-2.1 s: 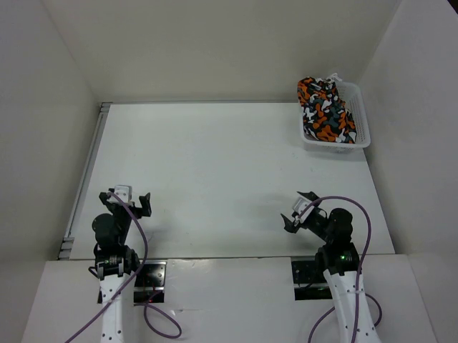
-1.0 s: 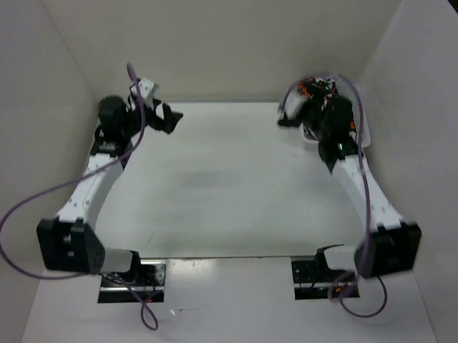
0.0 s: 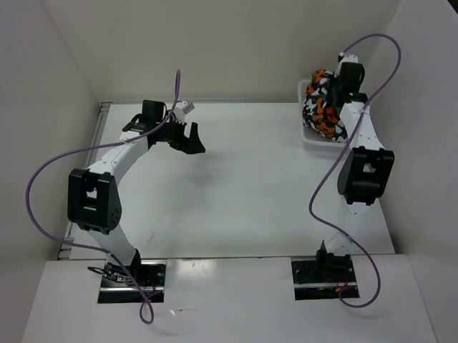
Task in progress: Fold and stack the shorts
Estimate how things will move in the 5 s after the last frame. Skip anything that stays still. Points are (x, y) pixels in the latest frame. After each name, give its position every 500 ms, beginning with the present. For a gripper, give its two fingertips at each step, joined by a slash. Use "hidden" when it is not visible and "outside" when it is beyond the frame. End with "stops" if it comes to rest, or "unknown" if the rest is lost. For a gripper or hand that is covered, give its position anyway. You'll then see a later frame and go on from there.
orange camouflage shorts: (326, 106) (273, 44) (195, 145) (188, 150) (188, 152) (182, 159) (182, 158) (181, 157) (188, 156) (212, 154) (217, 161)
robot's left gripper: (190, 143)/(205, 150) (146, 120)/(167, 128) (124, 139)/(149, 142) (167, 164)/(186, 171) (167, 162)/(186, 170) (142, 153)/(165, 158) (186, 172)/(203, 182) (205, 192)/(220, 207) (208, 207)/(209, 208) (164, 186)/(181, 194) (162, 203)/(181, 212)
robot's right gripper: (332, 93)/(332, 93) outside (223, 139)/(241, 134) (226, 138)/(246, 129) (230, 174)/(232, 171) (185, 187)/(190, 166) (224, 121)/(241, 117) (229, 129)/(232, 129) (243, 139)/(243, 139) (269, 163)/(269, 163) (273, 170)/(273, 170)

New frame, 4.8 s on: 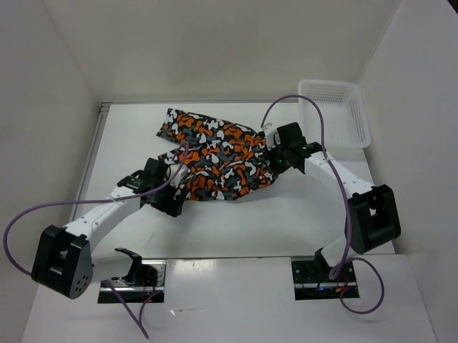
orange camouflage shorts: (217, 158) (217, 164) (219, 170) (219, 171) (217, 168) (207, 133) (169, 113) (189, 138) (211, 146) (216, 154) (221, 169)
robot's left gripper: (162, 203)/(180, 212) (169, 203)/(181, 209) (156, 202)/(176, 211) (154, 219)/(173, 232) (170, 224)/(170, 224) (153, 130)/(153, 130) (75, 85)/(75, 85) (103, 46)/(103, 46) (157, 93)/(157, 93) (161, 121)/(161, 121) (169, 185)/(169, 185)
robot's right gripper: (272, 168)/(272, 168) (272, 172)/(272, 172) (278, 179)/(290, 162) (276, 207)/(277, 189) (274, 199)/(274, 199) (249, 110)/(249, 110) (251, 81)/(251, 81) (259, 71)/(259, 71) (260, 107)/(260, 107) (262, 122)/(262, 122) (278, 154)/(278, 154)

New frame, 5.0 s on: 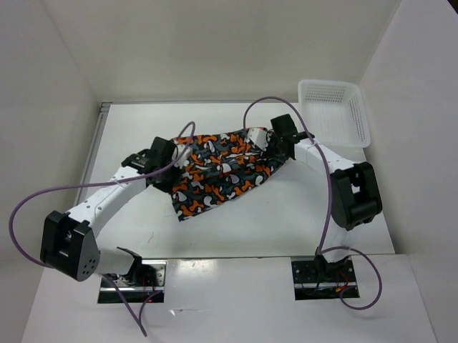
orange camouflage shorts: (221, 170) (221, 175) (220, 177) (220, 172) (215, 167) (212, 167) (218, 166) (235, 161) (241, 157) stops
robot's left gripper: (170, 188)/(170, 188) (172, 214)/(180, 220) (185, 197)/(195, 203) (180, 201)/(189, 207) (156, 183)/(167, 185) (157, 188)/(168, 191) (158, 183)/(171, 186) (169, 180)/(185, 184) (186, 175)/(201, 181) (179, 171)/(194, 176) (194, 130)/(211, 137)
robot's right gripper: (278, 155)/(278, 155) (283, 167)/(287, 156) (257, 150)/(259, 147) (266, 181)/(269, 178) (270, 164)/(287, 165) (269, 175)/(285, 178) (275, 171)/(276, 172) (290, 127)/(291, 127) (235, 158)/(236, 157) (203, 162)/(213, 151) (240, 166)/(251, 153)

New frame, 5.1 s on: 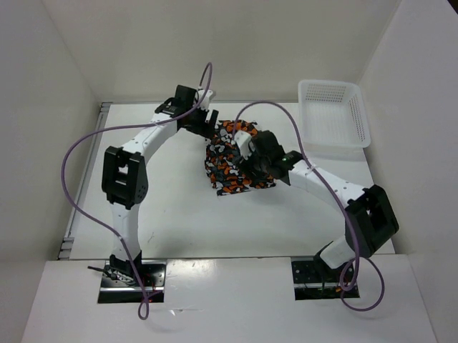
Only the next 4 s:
robot's left gripper: (198, 128)/(214, 135) (213, 144)/(216, 146) (205, 131)/(211, 133) (201, 133)/(218, 140) (209, 172)/(223, 182) (205, 170)/(222, 181) (174, 129)/(196, 138) (116, 159)/(140, 158) (115, 165)/(139, 164)
robot's right gripper: (247, 174)/(258, 161) (268, 177)/(270, 174) (261, 185)/(262, 182) (244, 170)/(253, 155) (254, 174)/(255, 173) (257, 155)/(261, 153) (302, 78)/(329, 70) (328, 126)/(355, 120) (323, 142)/(350, 137)

